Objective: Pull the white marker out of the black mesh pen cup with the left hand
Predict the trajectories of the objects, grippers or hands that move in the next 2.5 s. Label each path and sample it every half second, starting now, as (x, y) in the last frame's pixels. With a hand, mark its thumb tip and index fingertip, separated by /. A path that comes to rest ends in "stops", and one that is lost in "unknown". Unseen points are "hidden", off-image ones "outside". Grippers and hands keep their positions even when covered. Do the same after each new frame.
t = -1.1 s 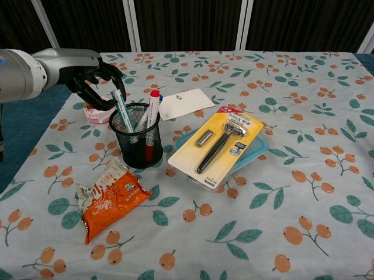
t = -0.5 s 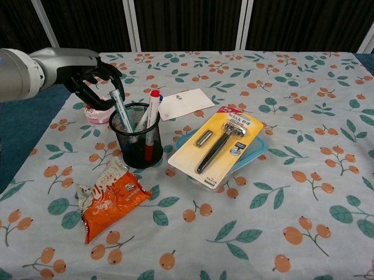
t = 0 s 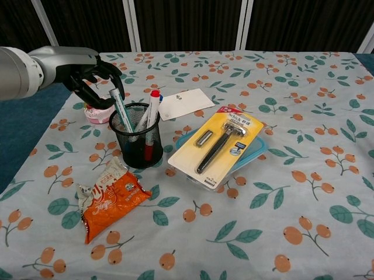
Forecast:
white and green marker with black cap: (126, 123) (121, 98) (89, 78) (71, 87) (72, 108) (74, 129)
left robot hand: (113, 101)/(123, 97) (108, 74)/(119, 70) (72, 50)/(85, 47) outside outside outside

